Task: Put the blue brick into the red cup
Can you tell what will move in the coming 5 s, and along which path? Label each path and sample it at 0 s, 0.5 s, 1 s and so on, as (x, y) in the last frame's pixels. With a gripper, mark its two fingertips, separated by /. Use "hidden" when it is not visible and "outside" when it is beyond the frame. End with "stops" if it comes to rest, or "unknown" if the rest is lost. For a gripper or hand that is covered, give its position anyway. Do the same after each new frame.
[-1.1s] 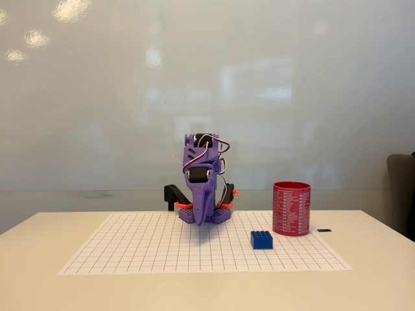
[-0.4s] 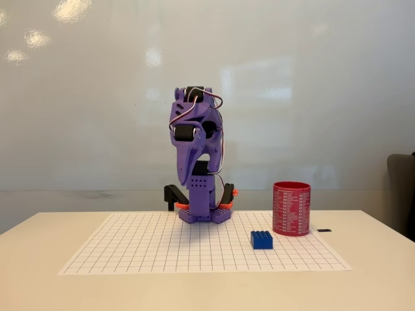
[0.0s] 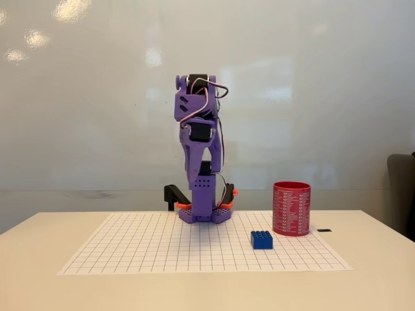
blue brick: (261, 240) (261, 240) (261, 240) (261, 240) (261, 240) (261, 240) (261, 240) (248, 239) (243, 217) (240, 190) (259, 162)
gripper: (192, 184)/(192, 184) (234, 190)/(234, 190) (258, 200)/(258, 200) (270, 216)/(270, 216) (263, 221)/(264, 221) (260, 224)/(307, 231) (249, 229)/(296, 238) (241, 238)/(270, 245) (238, 241)/(251, 243) (240, 221)/(253, 221) (262, 146)/(274, 139)

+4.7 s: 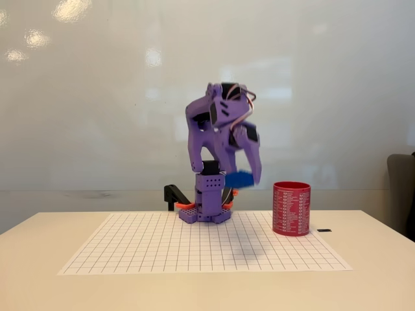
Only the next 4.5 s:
blue brick: (239, 179) (273, 150) (293, 152) (292, 171) hidden hidden hidden hidden hidden hidden
gripper: (242, 188)/(254, 185) (273, 144)/(284, 138) (287, 154)/(299, 149) (285, 182)/(299, 179) (278, 182)/(312, 177) (279, 185)/(304, 182) (289, 184)/(289, 184) (300, 111)/(300, 111) (193, 64)/(193, 64) (195, 128)/(195, 128)

